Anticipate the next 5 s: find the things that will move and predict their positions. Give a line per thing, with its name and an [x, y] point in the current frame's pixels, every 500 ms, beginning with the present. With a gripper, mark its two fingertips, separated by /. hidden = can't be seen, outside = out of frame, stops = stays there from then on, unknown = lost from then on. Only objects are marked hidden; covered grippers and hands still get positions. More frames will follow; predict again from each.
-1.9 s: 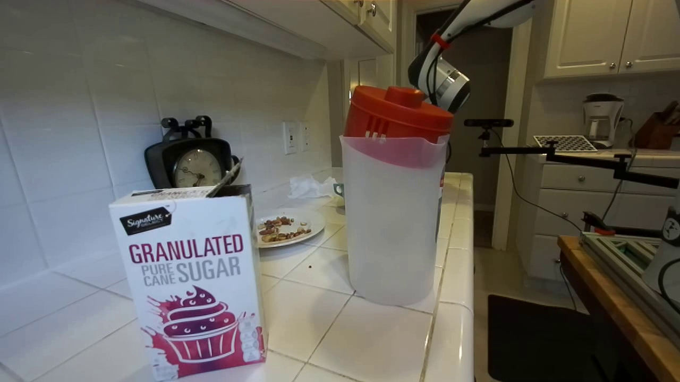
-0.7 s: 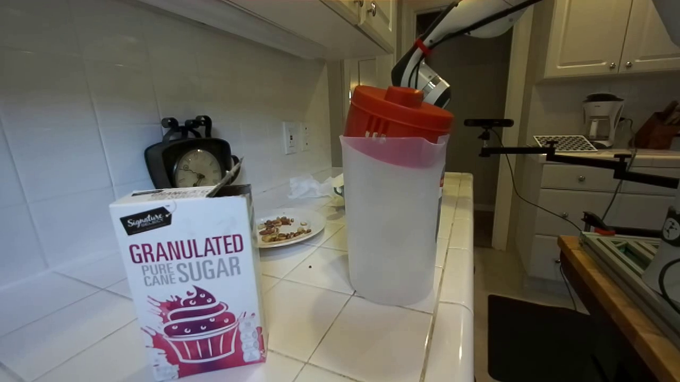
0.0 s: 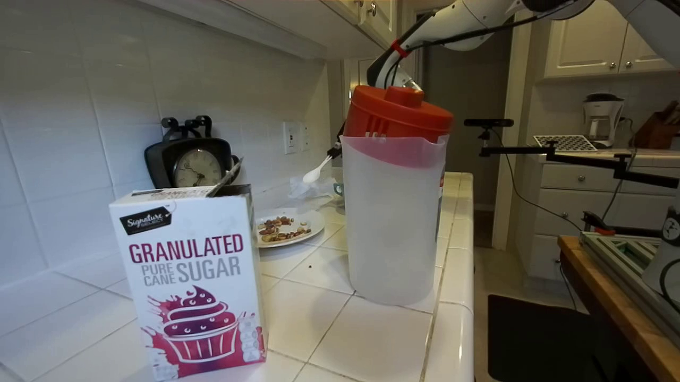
white plastic spoon: [319, 168] [303, 180] [293, 188] [289, 190] [287, 193] [288, 199] [291, 206] [297, 209] [302, 207] [303, 196] [303, 184]
gripper: [331, 158]/[331, 157] [313, 168]/[313, 167] [301, 178]/[300, 177] [298, 181]/[298, 181] [297, 175]/[297, 175] [295, 183]/[295, 182] [297, 190]/[297, 189] [304, 193]/[304, 193] [308, 195]/[308, 194] [307, 186]/[307, 185] [310, 172]/[310, 171]

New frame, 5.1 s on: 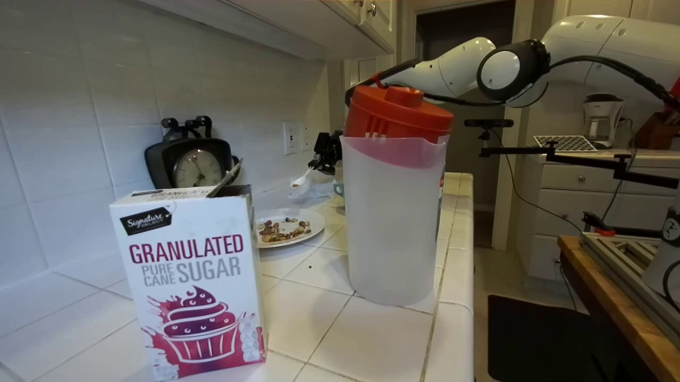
white plastic spoon: [303, 180] [308, 177] [312, 175] [317, 172] [327, 173] hidden hidden hidden hidden hidden hidden
gripper: [312, 170]/[311, 169] [315, 166]/[315, 165] [313, 167]/[313, 166] [324, 167]/[324, 166] [333, 169]/[333, 168] [345, 165]/[345, 164] [361, 160]/[361, 159] [373, 157]/[373, 156] [373, 154]/[373, 153] stops

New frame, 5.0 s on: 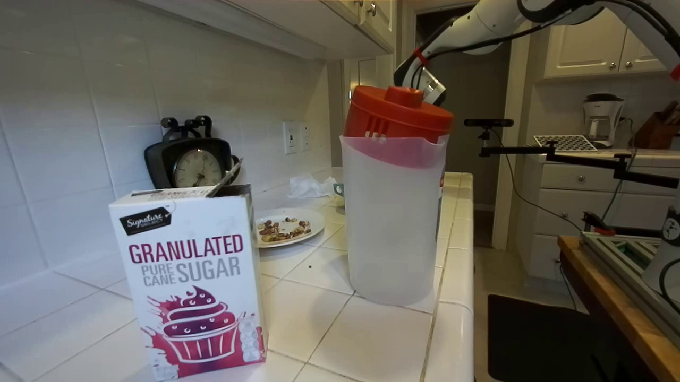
gripper: [371, 151]/[371, 150] [371, 151]/[371, 151] [373, 150]/[373, 149] [375, 149]/[375, 149] [373, 150]/[373, 149] [370, 149]/[370, 149] [372, 149]/[372, 149] [379, 147]/[379, 147] [387, 150]/[387, 149] [392, 160]/[392, 160] [396, 158]/[397, 157]

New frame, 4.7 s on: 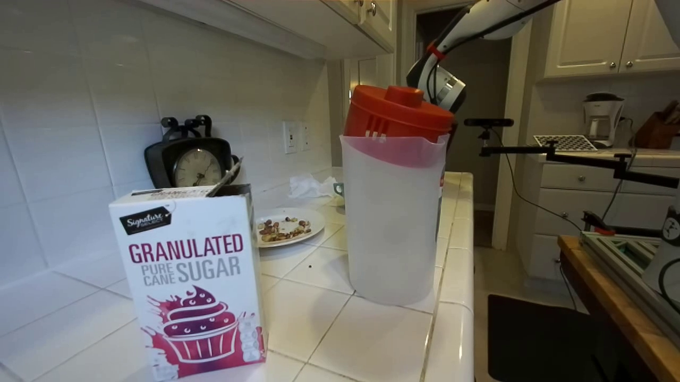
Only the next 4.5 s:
gripper: [395, 160]/[395, 159] [395, 159]/[395, 158] [389, 167]/[390, 166] [390, 166]/[390, 165] [392, 165]/[392, 164] [394, 170]/[394, 170] [391, 174]/[399, 164] [383, 164]/[395, 145] [392, 158]/[400, 148] [407, 148]/[414, 139]

